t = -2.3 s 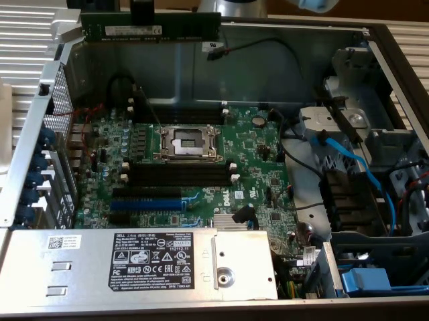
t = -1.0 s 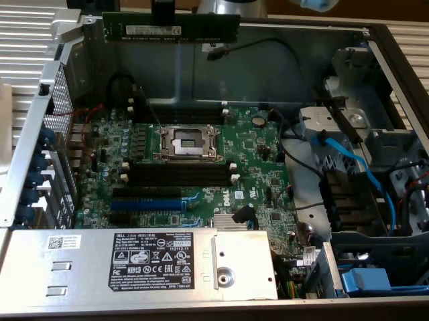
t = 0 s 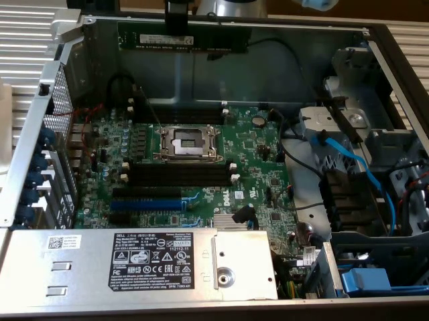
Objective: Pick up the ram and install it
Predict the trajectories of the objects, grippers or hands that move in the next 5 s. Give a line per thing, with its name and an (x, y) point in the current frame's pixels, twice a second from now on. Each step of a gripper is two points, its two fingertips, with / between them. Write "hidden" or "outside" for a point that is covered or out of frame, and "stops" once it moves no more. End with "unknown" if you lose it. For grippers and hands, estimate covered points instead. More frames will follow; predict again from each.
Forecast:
green RAM stick: (184, 37) (185, 38) (187, 39) (188, 38) (188, 38) (188, 38) (188, 40) (187, 45) (187, 50) (187, 55) (187, 60)
gripper: (173, 35)/(173, 36) (173, 37)/(174, 38) (176, 37)/(176, 38) (177, 37)/(177, 38) (177, 37)/(177, 38) (176, 37)/(176, 38) (176, 37)/(176, 38) (176, 43)/(176, 44) (176, 49)/(176, 50) (176, 54)/(176, 55) (176, 60)/(176, 61)

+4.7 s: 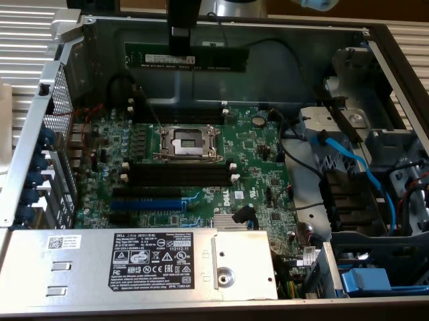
green RAM stick: (187, 57) (187, 62) (187, 65) (187, 68) (187, 72) (187, 75) (187, 80) (184, 83) (184, 87) (185, 89) (185, 94)
gripper: (176, 57)/(176, 58) (176, 62)/(176, 63) (177, 65)/(177, 66) (177, 68)/(177, 69) (177, 71)/(177, 72) (177, 75)/(177, 76) (177, 81)/(177, 82) (174, 83)/(174, 84) (175, 88)/(175, 89) (176, 90)/(176, 91) (175, 95)/(175, 96)

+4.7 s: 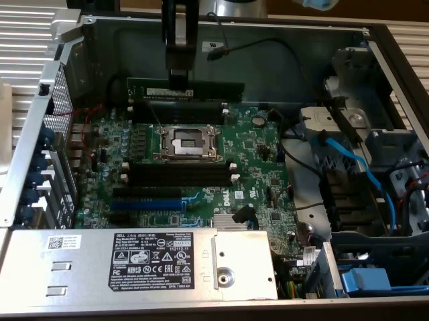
green RAM stick: (186, 90) (185, 97) (185, 104) (185, 111) (184, 118) (184, 120) (185, 123) (185, 127) (186, 133) (186, 139) (187, 146)
gripper: (176, 91)/(176, 92) (174, 99)/(174, 101) (175, 109)/(175, 110) (175, 116)/(175, 117) (176, 120)/(176, 121) (176, 123)/(176, 124) (176, 124)/(176, 125) (176, 129)/(176, 130) (176, 135)/(176, 137) (178, 142)/(178, 143) (179, 149)/(179, 151)

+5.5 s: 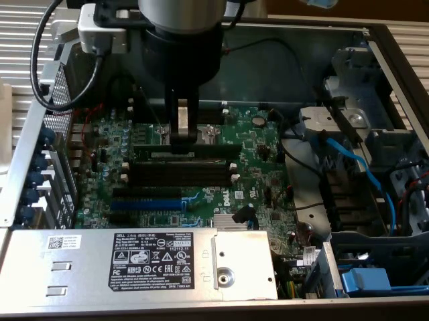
green RAM stick: (188, 152) (186, 154) (184, 156) (183, 158) (183, 159) (183, 160) (183, 161) stops
gripper: (180, 155)/(180, 157) (178, 158)/(178, 159) (176, 161)/(176, 162) (176, 162)/(176, 164) (176, 163)/(176, 164) (176, 164)/(176, 165) (176, 165)/(176, 166) (176, 167)/(176, 168) stops

